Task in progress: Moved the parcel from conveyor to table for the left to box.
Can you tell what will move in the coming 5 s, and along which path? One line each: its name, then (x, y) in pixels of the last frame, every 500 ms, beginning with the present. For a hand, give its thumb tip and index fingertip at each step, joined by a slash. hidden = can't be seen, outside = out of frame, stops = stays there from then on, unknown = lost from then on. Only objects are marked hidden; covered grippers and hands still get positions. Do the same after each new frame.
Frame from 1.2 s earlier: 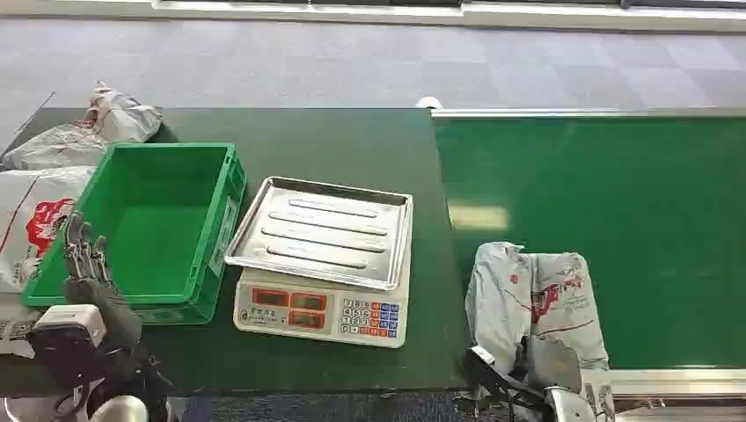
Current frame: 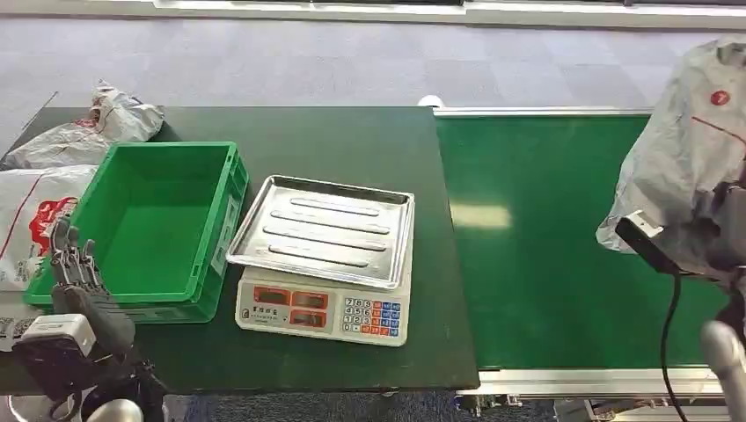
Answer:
gray plastic parcel with red print: (699, 161) (537, 138) (375, 116) (291, 124) (333, 170) (366, 202) (372, 237) stops
left robot hand: (90, 242)/(64, 217) (111, 233)/(87, 207) (132, 223)/(110, 198) (146, 218)/(125, 193) (150, 221)/(131, 195) (154, 221)/(137, 195) (153, 219)/(136, 193) (137, 211)/(117, 185) (156, 207)/(132, 169) (227, 210)/(196, 141) (265, 212)/(241, 142)
right robot hand: (698, 212)/(719, 187) (548, 187)/(560, 153) (398, 162)/(402, 119) (321, 166)/(321, 123) (352, 205)/(359, 170) (369, 205)/(384, 158) (397, 209)/(431, 150) (481, 234)/(626, 195) (532, 248)/(742, 222) outside outside

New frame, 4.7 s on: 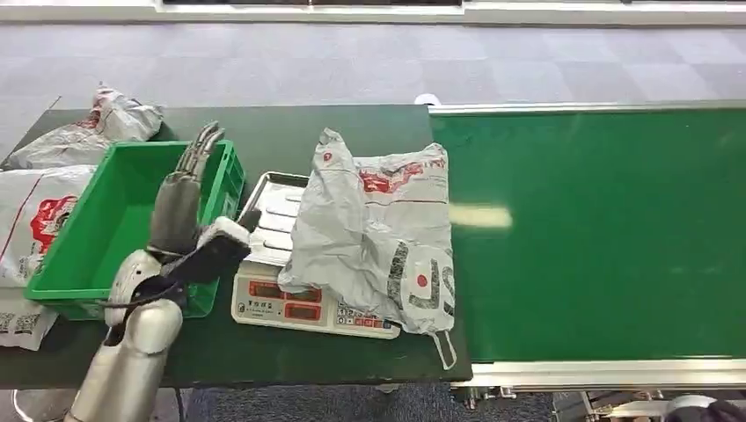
gray plastic parcel with red print: (372, 237) (373, 236) (375, 235) (377, 234) (379, 236) (376, 235) (367, 224) (329, 195) (224, 141) (112, 133) (80, 163)
left robot hand: (255, 211)/(221, 129) (272, 213)/(254, 150) (288, 216)/(286, 170) (304, 218)/(318, 190) (304, 227)/(316, 205) (298, 224)/(311, 205) (292, 197)/(302, 179) (263, 147)/(271, 127) (196, 75)/(200, 51) outside (14, 171)/(21, 149)
right robot hand: outside outside outside (564, 297)/(586, 255) (558, 294)/(577, 249) (560, 296)/(577, 249) (571, 304)/(593, 253) (584, 312)/(609, 258) (597, 323)/(624, 268) (606, 339)/(634, 284) (612, 351)/(640, 295)

